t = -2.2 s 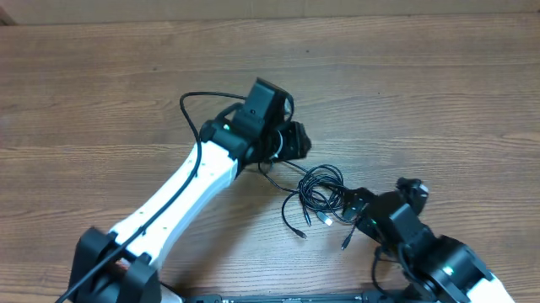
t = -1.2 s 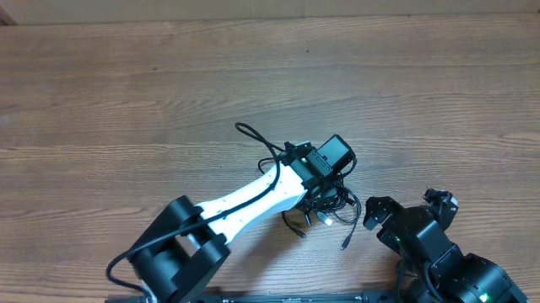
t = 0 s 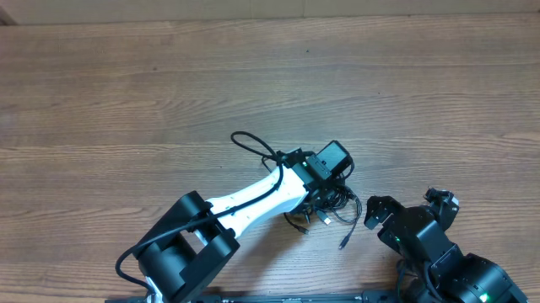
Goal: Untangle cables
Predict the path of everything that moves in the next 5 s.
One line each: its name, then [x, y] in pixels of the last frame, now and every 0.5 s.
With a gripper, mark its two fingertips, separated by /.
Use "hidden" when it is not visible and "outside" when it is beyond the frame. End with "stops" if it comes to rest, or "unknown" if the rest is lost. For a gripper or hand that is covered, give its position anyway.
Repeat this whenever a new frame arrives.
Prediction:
tangled black cable bundle: [320, 192] [318, 192] [298, 180] [283, 171] [283, 171] [282, 171] [284, 170] [287, 175] [295, 178] [302, 164] [299, 157]
robot's left gripper: [306, 197]/[311, 195] [305, 194]/[305, 194] [283, 155]/[314, 159] [264, 178]/[303, 163] [269, 198]/[290, 174] [271, 187]/[286, 167] [274, 178]/[275, 177] [277, 172]/[278, 172] [290, 166]/[290, 166] [288, 155]/[288, 155] [289, 153]/[289, 153]
robot's right gripper: [373, 202]/[407, 227] [374, 204]/[409, 230] [374, 203]/[408, 228] [373, 203]/[408, 228] [373, 203]/[408, 228] [373, 203]/[408, 228] [373, 203]/[408, 228] [373, 203]/[408, 228] [365, 198]/[397, 222] [353, 192]/[382, 215] [336, 177]/[364, 199]

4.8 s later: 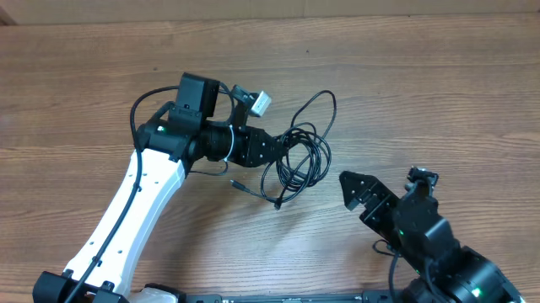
tangled black cable bundle: [300, 157] [299, 157] [289, 159] [286, 161] [288, 165] [285, 164] [283, 163] [286, 166] [288, 170] [298, 188] [278, 188]
robot's left gripper: [285, 151]/[285, 151] [287, 153]/[287, 153] [280, 153]/[280, 153] [282, 155]/[282, 155] [282, 156]/[282, 156] [276, 154]/[276, 154] [280, 158]/[280, 159] [285, 162]/[285, 162] [288, 164]/[289, 165] [267, 156]/[296, 168] [257, 153]/[292, 163]
robot's right gripper: [344, 176]/[370, 198] [307, 176]/[337, 191] [281, 182]/[309, 181] [278, 177]/[298, 176] [295, 186]/[297, 186] [293, 187]/[293, 187] [281, 183]/[285, 183] [278, 176]/[289, 177] [285, 172]/[291, 174] [295, 181]/[295, 181] [299, 188]/[299, 188]

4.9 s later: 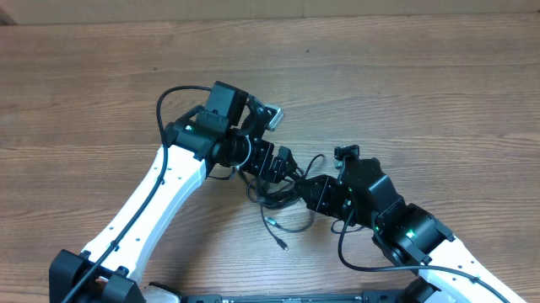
tangled black cable bundle: [278, 189] [278, 183] [278, 183] [276, 180] [275, 178] [275, 178] [276, 178] [276, 178] [276, 179] [274, 183] [260, 177]
robot's left gripper: [261, 154]/[295, 166] [240, 150]/[276, 152] [237, 154]/[261, 154] [252, 159]/[257, 159] [246, 162]/[262, 162] [254, 165]/[254, 165] [255, 167]/[255, 167] [255, 167]/[255, 167] [255, 168]/[255, 168] [253, 173]/[253, 173] [250, 164]/[250, 164]
robot's right gripper: [298, 186]/[298, 186] [298, 192]/[312, 198] [296, 195]/[328, 208] [296, 195]/[329, 209] [296, 195]/[329, 209] [296, 193]/[328, 207] stops

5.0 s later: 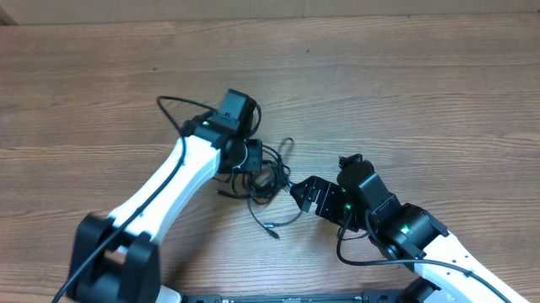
tangled black cable bundle: [260, 177] [251, 165] [258, 167] [290, 177] [310, 188] [309, 186] [288, 177] [279, 175] [277, 183] [272, 192] [256, 182]
robot's left gripper: [250, 164]/[250, 164] [246, 152]/[247, 152] [253, 155]/[254, 155] [286, 171]/[286, 171] [274, 161]/[274, 161] [212, 139]/[228, 145] [219, 167]/[242, 171] [239, 169]/[273, 174] [266, 177]/[266, 177] [255, 160]/[255, 160] [245, 160]/[245, 159]
robot's right gripper: [294, 191]/[326, 204] [294, 190]/[322, 202] [287, 187]/[312, 196] [285, 178]/[302, 187] [327, 197]/[329, 198] [320, 182]/[321, 183] [299, 174]/[299, 174] [292, 178]/[292, 178] [293, 185]/[294, 185] [292, 205]/[294, 206] [281, 207]/[303, 212]

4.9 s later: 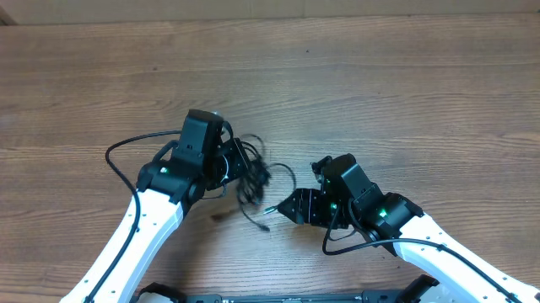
tangled black cable bundle: [254, 181] [267, 185] [269, 188] [273, 188] [267, 168] [259, 143] [251, 141] [247, 153] [243, 167] [239, 175] [239, 175]
robot's left gripper: [245, 159]/[245, 159] [246, 166]/[246, 166] [248, 179]/[248, 178] [276, 155]/[277, 154] [275, 84]/[275, 84] [261, 64]/[260, 61] [226, 54]/[226, 53] [264, 141]/[272, 132] [214, 186]/[227, 176] [208, 219]/[222, 206] [202, 164]/[228, 150]
robot's right gripper: [282, 208]/[303, 212] [281, 200]/[303, 209] [277, 197]/[292, 207] [274, 212]/[279, 214] [276, 208]/[281, 210] [274, 207]/[281, 210] [270, 203]/[281, 208] [287, 195]/[311, 208] [301, 188]/[327, 201] [301, 186]/[330, 201] [304, 182]/[335, 199]

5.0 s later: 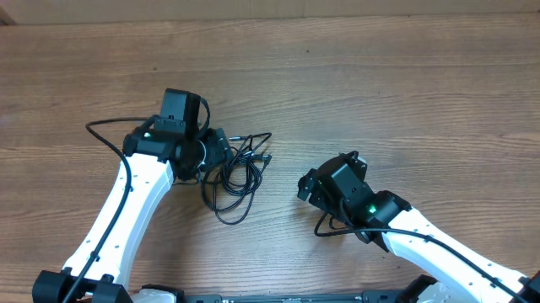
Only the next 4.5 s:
tangled black cable bundle: [239, 175] [239, 175] [239, 175] [240, 176] [246, 175] [259, 178] stops
robot's left gripper: [202, 164]/[228, 150] [199, 169]/[211, 164] [205, 180]/[217, 176] [216, 177]/[220, 176] [228, 184]/[228, 184] [256, 173]/[256, 173] [228, 170]/[230, 168] [177, 171]/[200, 145] [178, 174]/[201, 148] [178, 177]/[202, 150]
robot's right gripper: [304, 182]/[335, 199] [304, 184]/[338, 201] [304, 184]/[337, 201] [304, 184]/[337, 201] [301, 186]/[334, 203] [299, 187]/[333, 204] [271, 198]/[303, 199] [242, 226]/[266, 207] [239, 205]/[265, 185] [239, 188]/[259, 174]

